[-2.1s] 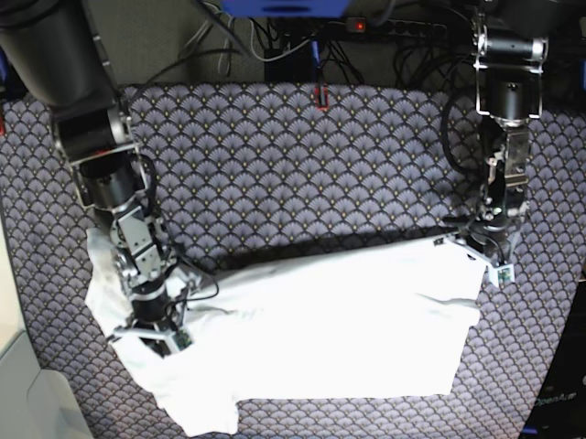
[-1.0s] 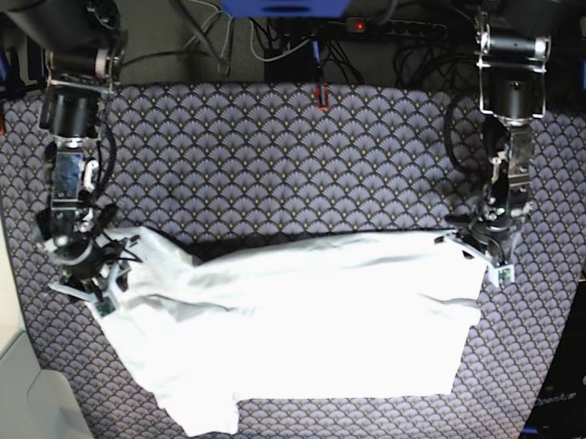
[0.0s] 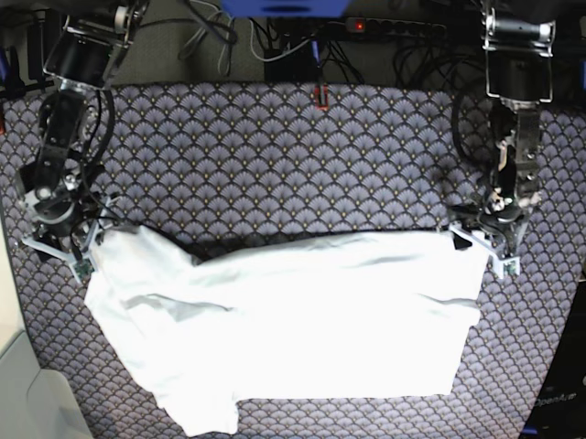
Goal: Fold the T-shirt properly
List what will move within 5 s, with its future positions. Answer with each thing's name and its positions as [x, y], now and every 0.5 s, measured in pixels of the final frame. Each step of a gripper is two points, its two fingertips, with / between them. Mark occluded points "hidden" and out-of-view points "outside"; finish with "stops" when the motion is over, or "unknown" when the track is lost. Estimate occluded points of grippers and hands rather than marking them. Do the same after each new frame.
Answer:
white T-shirt: [284, 322] [284, 322] [284, 322] [284, 322] [282, 316] [280, 308] [278, 301] [276, 272] [277, 237] [278, 226] [278, 222]
robot's left gripper: [488, 240]/[457, 246] [499, 241]/[469, 249] [498, 241]/[467, 249] [487, 247]/[457, 256] [482, 244]/[452, 254] [468, 254]/[464, 256] [471, 244]/[467, 246] [489, 211]/[485, 213] [497, 172]/[493, 173] [499, 155]/[495, 155] [499, 152]/[493, 153]
robot's right gripper: [99, 238]/[71, 251] [116, 218]/[89, 230] [118, 233]/[95, 242] [114, 235]/[110, 237] [114, 235]/[110, 237] [114, 235]/[111, 236] [98, 218]/[94, 220] [95, 170]/[91, 172] [98, 128]/[94, 130] [97, 114]/[94, 116] [97, 104]/[84, 114]

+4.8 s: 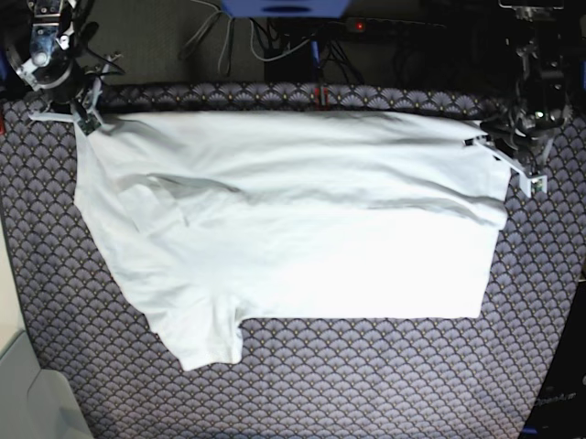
robot's left gripper: [498, 153]/[494, 154] [506, 158]/[485, 162] [493, 167]/[481, 170] [478, 168]/[477, 169] [479, 168]/[477, 168] [479, 167]/[477, 168] [487, 203]/[485, 203] [531, 233]/[517, 239] [528, 224]/[514, 230] [535, 228]/[520, 233] [534, 298]/[508, 313]
robot's right gripper: [96, 114]/[93, 116] [93, 96]/[67, 117] [94, 161]/[87, 165] [144, 169]/[143, 170] [153, 182]/[152, 183] [156, 267]/[155, 268] [150, 269]/[149, 270] [158, 260]/[137, 275] [210, 219]/[191, 235] [218, 276]/[201, 295] [156, 312]/[139, 326]

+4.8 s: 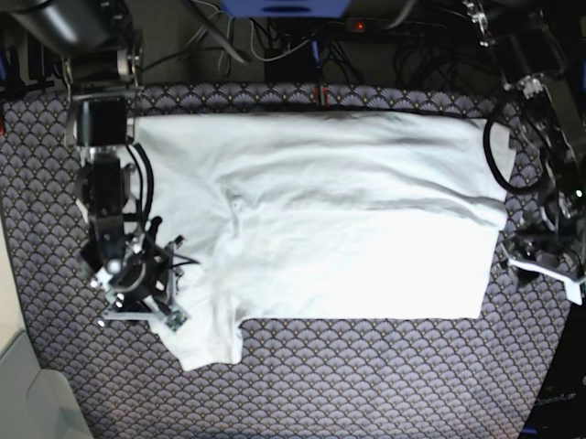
robot's left gripper: [543, 265]/[516, 279] [515, 315]/[489, 326] [511, 302]/[484, 311] [517, 325]/[490, 336] [516, 325]/[490, 335] [519, 323]/[492, 332] [521, 338]/[494, 344] [509, 314]/[483, 319] [490, 314]/[463, 319] [488, 291]/[463, 300] [485, 282]/[460, 290]
robot's right gripper: [174, 287]/[158, 305] [145, 308]/[128, 320] [144, 282]/[127, 291] [148, 280]/[130, 288] [144, 282]/[117, 293] [145, 279]/[127, 286] [142, 279]/[136, 282] stops

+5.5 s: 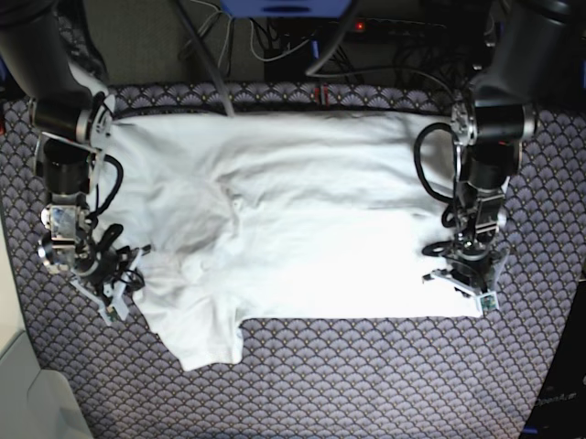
white T-shirt: [278, 222] [280, 218] [282, 209] [288, 194] [293, 182] [291, 175] [287, 168] [287, 164] stops
robot's left gripper: [467, 287]/[464, 288] [472, 299]/[469, 300] [489, 279]/[486, 280] [498, 262]/[495, 263] [521, 233]/[518, 234] [526, 228]/[523, 229] [515, 190]/[512, 191] [520, 193]/[518, 194] [514, 189]/[512, 190] [527, 175]/[506, 183] [525, 171]/[499, 179]
robot's right gripper: [143, 277]/[137, 280] [138, 286]/[133, 289] [113, 279]/[106, 283] [111, 236]/[104, 240] [116, 202]/[109, 206] [122, 184]/[115, 188] [125, 179]/[118, 182] [137, 155]/[130, 158] [135, 150]/[129, 153] [129, 145]/[111, 154] [120, 148]/[87, 164]

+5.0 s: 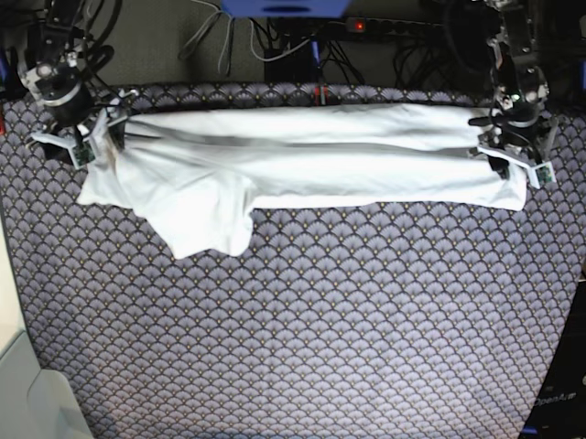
robot's left gripper: [525, 171]/[499, 179] [515, 159]/[489, 166] [521, 159]/[484, 170] [521, 162]/[483, 172] [521, 159]/[483, 169] [520, 159]/[482, 169] [520, 160]/[482, 170] [520, 160]/[482, 170] [527, 162]/[488, 171] [529, 170]/[490, 179] [530, 174]/[491, 183]
robot's right gripper: [120, 148]/[87, 164] [90, 196]/[52, 211] [178, 237]/[144, 261] [200, 245]/[170, 267] [199, 243]/[181, 256] [161, 254]/[159, 255] [146, 213]/[143, 215] [125, 182]/[122, 183] [133, 180]/[129, 182] [143, 170]/[110, 188] [154, 166]/[122, 184]

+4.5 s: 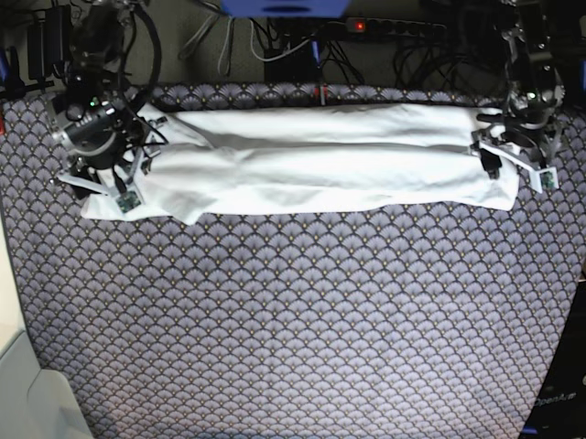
white T-shirt: [291, 160] [291, 160] [291, 161] [291, 163] [290, 164] [259, 168] [239, 167] [231, 166] stops
robot's left gripper: [528, 167]/[489, 175] [529, 172]/[490, 181] [524, 158]/[487, 168] [490, 167]/[482, 169] [477, 186]/[469, 186] [401, 213]/[393, 211] [350, 212]/[340, 211] [277, 179]/[268, 178] [262, 190]/[239, 189] [268, 204]/[244, 203] [301, 197]/[256, 193]
robot's right gripper: [144, 168]/[111, 185] [152, 166]/[120, 184] [156, 168]/[124, 186] [156, 169]/[123, 187] [164, 154]/[133, 172] [174, 157]/[145, 173] [175, 158]/[146, 175] [174, 158]/[144, 175] [174, 159]/[144, 176] stops

